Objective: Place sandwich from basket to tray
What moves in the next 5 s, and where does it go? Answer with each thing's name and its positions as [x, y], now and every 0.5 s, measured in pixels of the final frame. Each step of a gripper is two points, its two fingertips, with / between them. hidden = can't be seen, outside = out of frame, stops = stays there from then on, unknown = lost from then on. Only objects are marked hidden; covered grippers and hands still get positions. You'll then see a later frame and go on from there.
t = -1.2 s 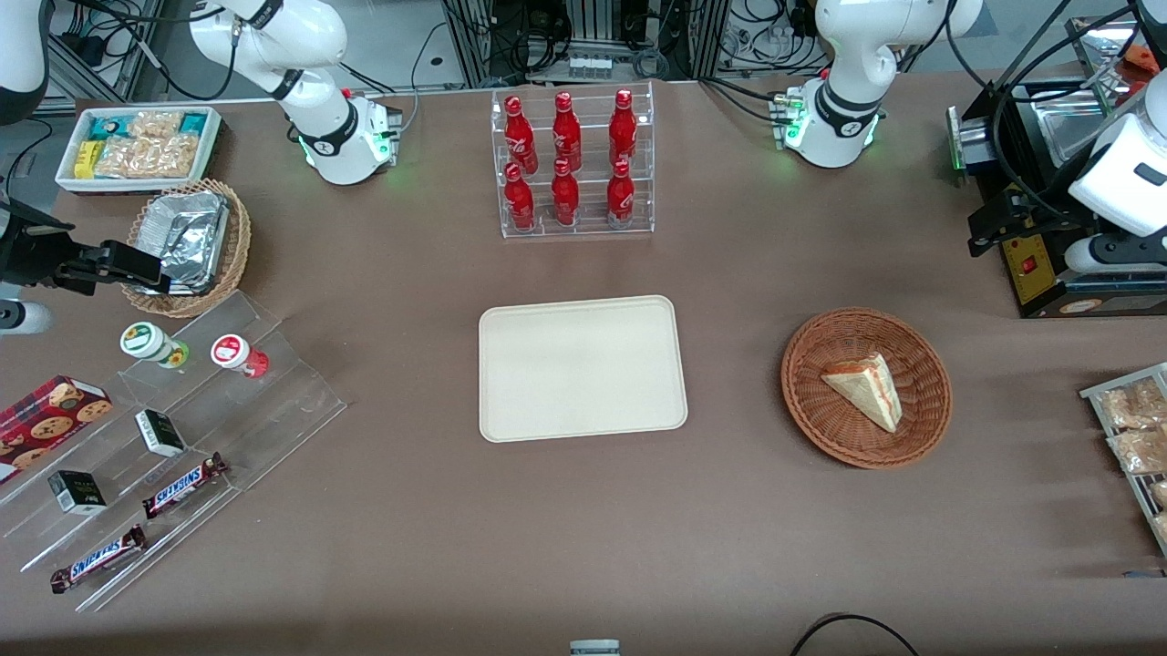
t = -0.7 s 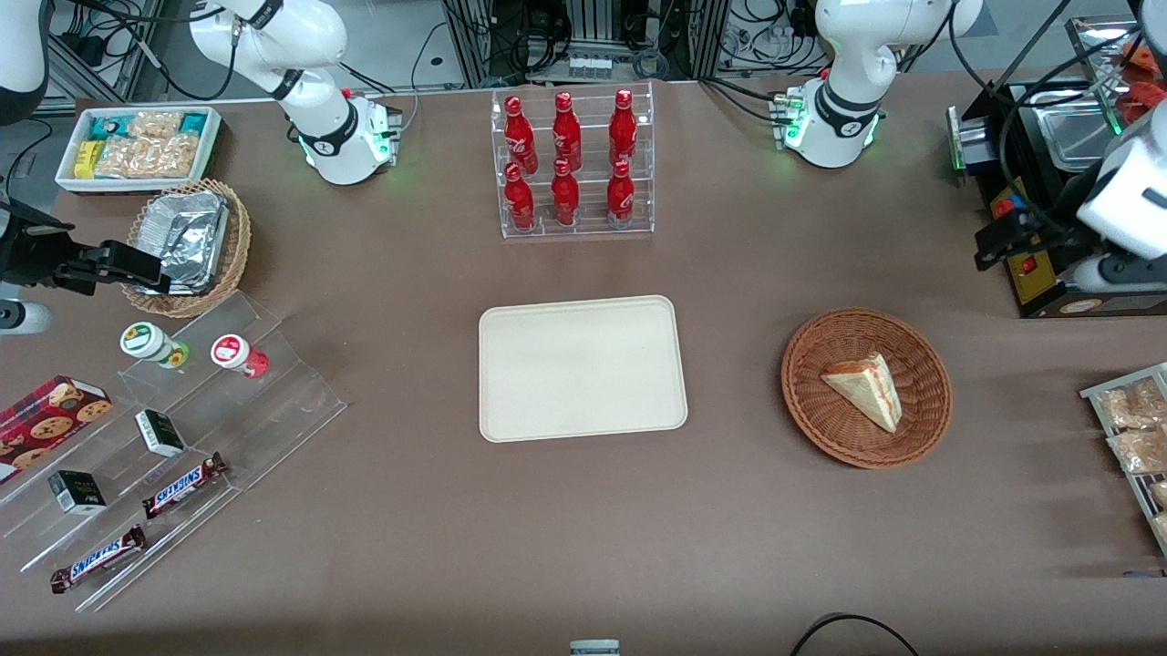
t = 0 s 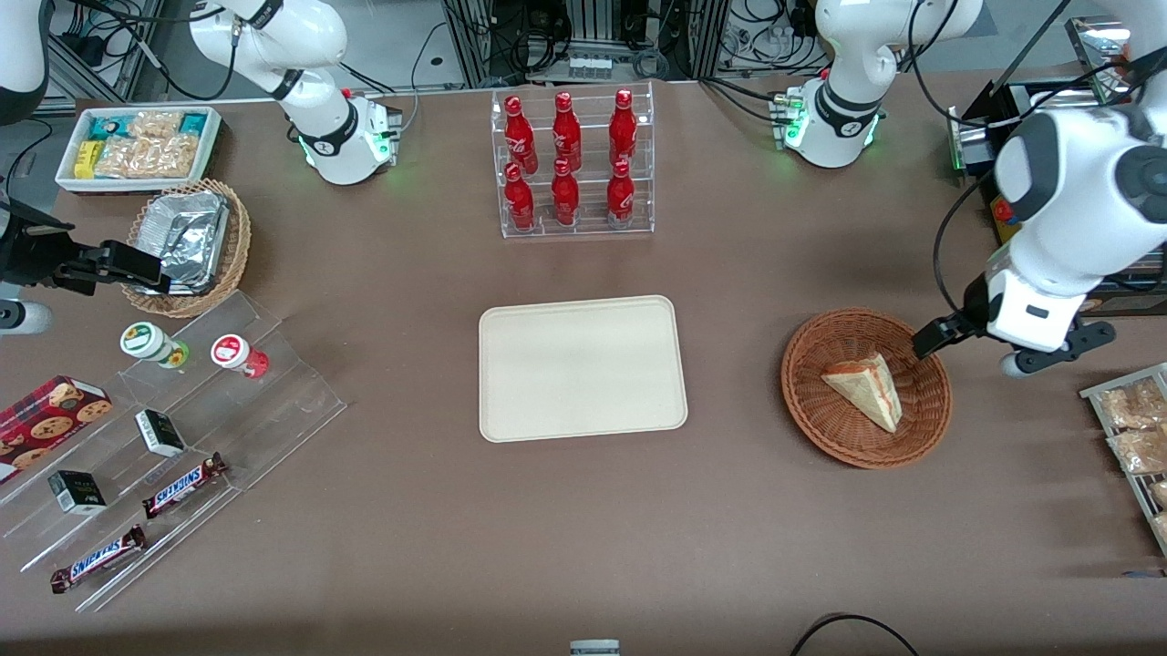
triangular sandwich: [870, 388] [870, 388] [870, 388] [870, 388] [870, 388] [870, 390] [853, 386] [768, 374] [643, 369] [579, 371] [570, 370]
gripper: [921, 353]/[974, 333] [895, 377]/[933, 347] [876, 392]/[910, 361] [866, 391]/[899, 361] [856, 386]/[890, 356] [851, 386]/[880, 360] [859, 384]/[870, 375] [764, 348]/[773, 345] [623, 341]/[632, 340] [574, 350]/[583, 350] [566, 350]/[576, 349]

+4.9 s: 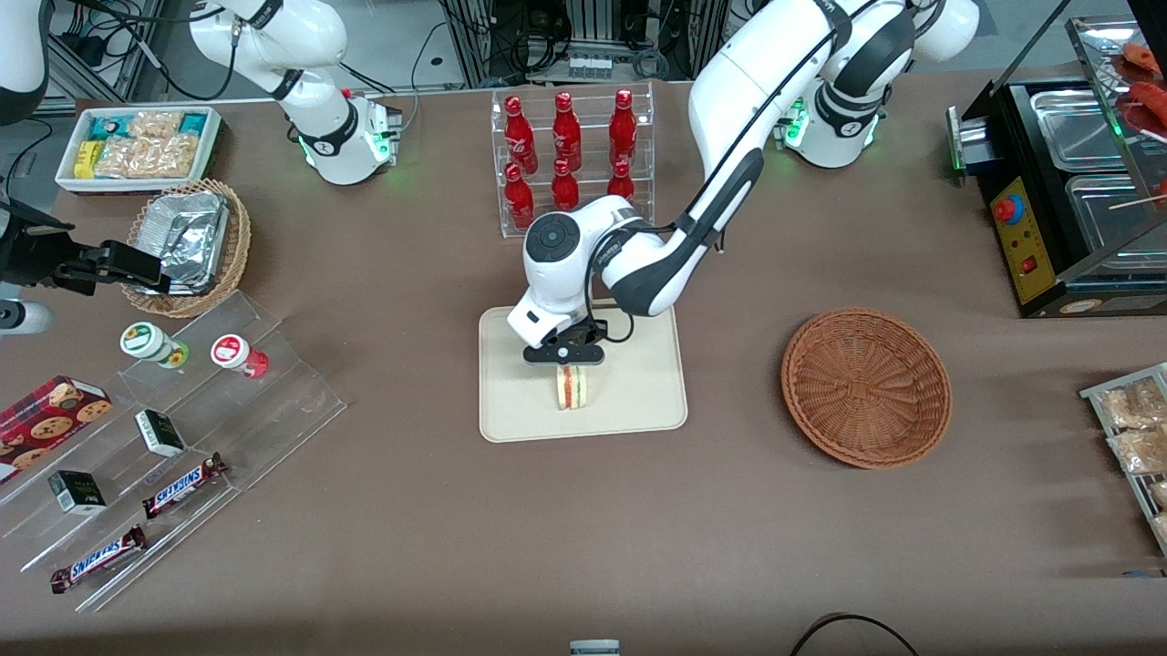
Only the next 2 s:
gripper: [568, 351]/[576, 350] [554, 353]/[585, 352] [592, 346]/[650, 335] [715, 342]/[780, 326] [867, 306]/[939, 294]

